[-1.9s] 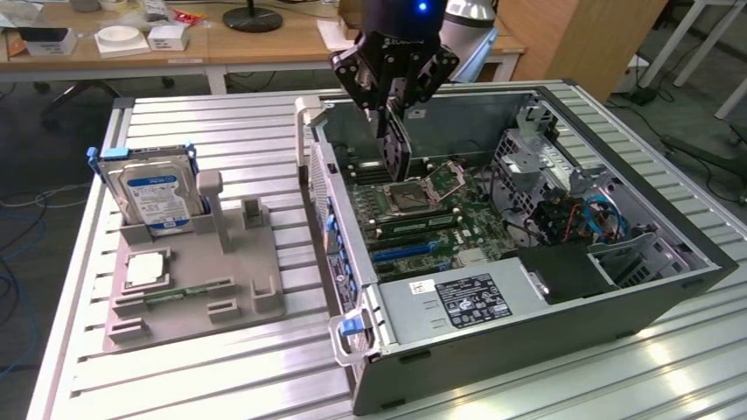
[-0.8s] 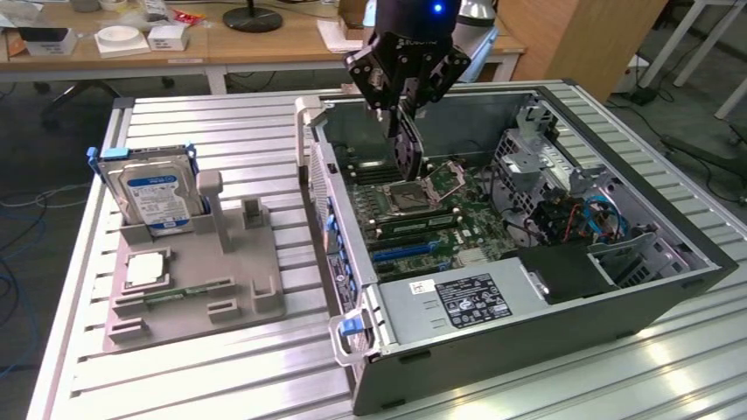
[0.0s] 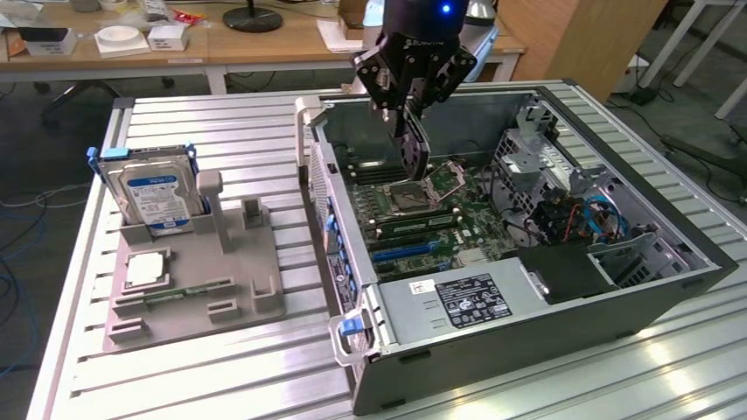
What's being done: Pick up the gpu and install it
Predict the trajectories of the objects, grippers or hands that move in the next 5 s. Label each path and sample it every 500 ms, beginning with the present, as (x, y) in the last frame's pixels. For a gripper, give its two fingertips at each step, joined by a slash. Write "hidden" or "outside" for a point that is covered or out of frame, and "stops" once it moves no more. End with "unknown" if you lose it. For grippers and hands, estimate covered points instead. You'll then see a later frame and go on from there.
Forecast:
graphics card: (410, 136) (414, 136) (418, 136) (422, 136) (427, 135) (432, 134) (442, 133) (451, 132) (460, 131) (470, 129) (479, 129)
gripper: (407, 133)/(394, 135) (411, 133)/(398, 134) (415, 132)/(402, 134) (419, 132)/(406, 134) (423, 132)/(410, 134) (427, 132)/(415, 134) (437, 131)/(425, 133) (448, 131)/(435, 132) (458, 130)/(446, 132) (469, 130)/(457, 132) (482, 130)/(470, 131)

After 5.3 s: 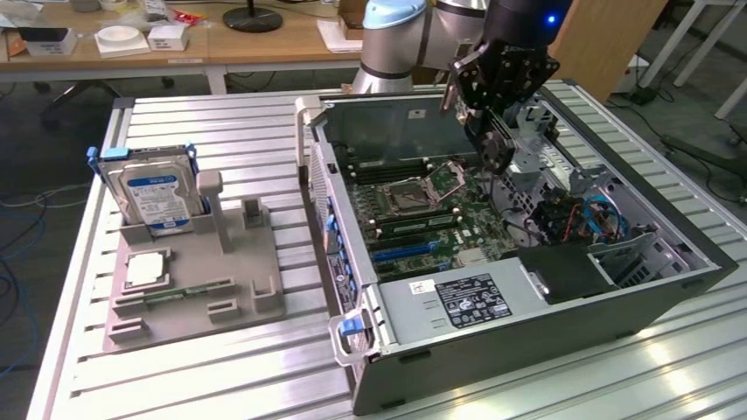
graphics card: (484, 128) (484, 128) (484, 128) (483, 128) (482, 128) (480, 127) (477, 126) (474, 125) stops

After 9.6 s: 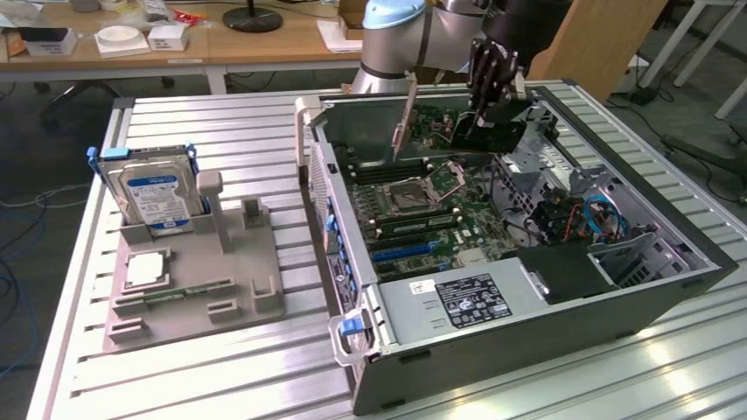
graphics card: (459, 128) (458, 129) (458, 130) (458, 132) (458, 133) (458, 133) (458, 135) (461, 138) (461, 142) (461, 144) (459, 148)

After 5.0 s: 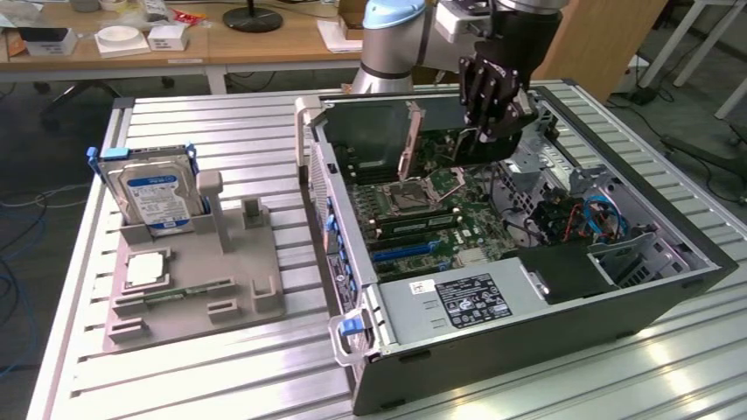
graphics card: (459, 148) (457, 150) (456, 152) (456, 152) (456, 153) (456, 154) (456, 154) (455, 153) (454, 155) (452, 158) (450, 165)
gripper: (469, 145)/(475, 153) (467, 149)/(473, 157) (467, 149)/(472, 157) (467, 149)/(472, 157) (466, 149)/(473, 158) (466, 149)/(473, 158) (466, 150)/(472, 158) (466, 150)/(472, 158) (466, 150)/(472, 159) (464, 155)/(470, 163) (463, 160)/(468, 168)

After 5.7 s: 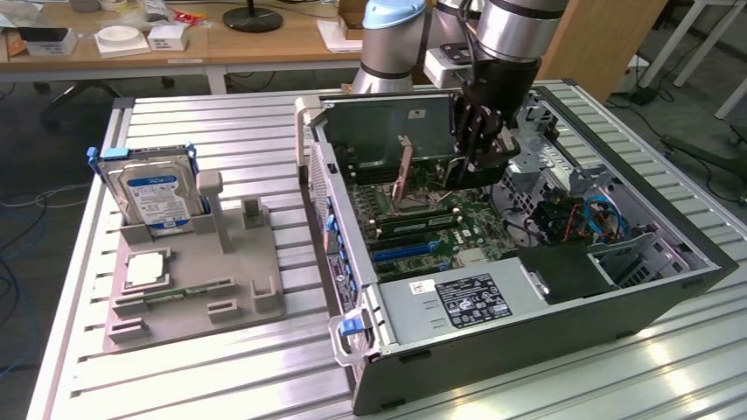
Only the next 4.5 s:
graphics card: (446, 176) (445, 177) (444, 177) (444, 177) (438, 179) (432, 183) (426, 187) (424, 193) (424, 198) (425, 201)
gripper: (459, 171)/(464, 179) (458, 172)/(464, 180) (458, 172)/(464, 180) (458, 173)/(464, 181) (453, 175)/(458, 183) (444, 177)/(449, 186) (438, 181)/(443, 190) (436, 186)/(441, 195) (436, 192)/(441, 201) (437, 197)/(442, 206)

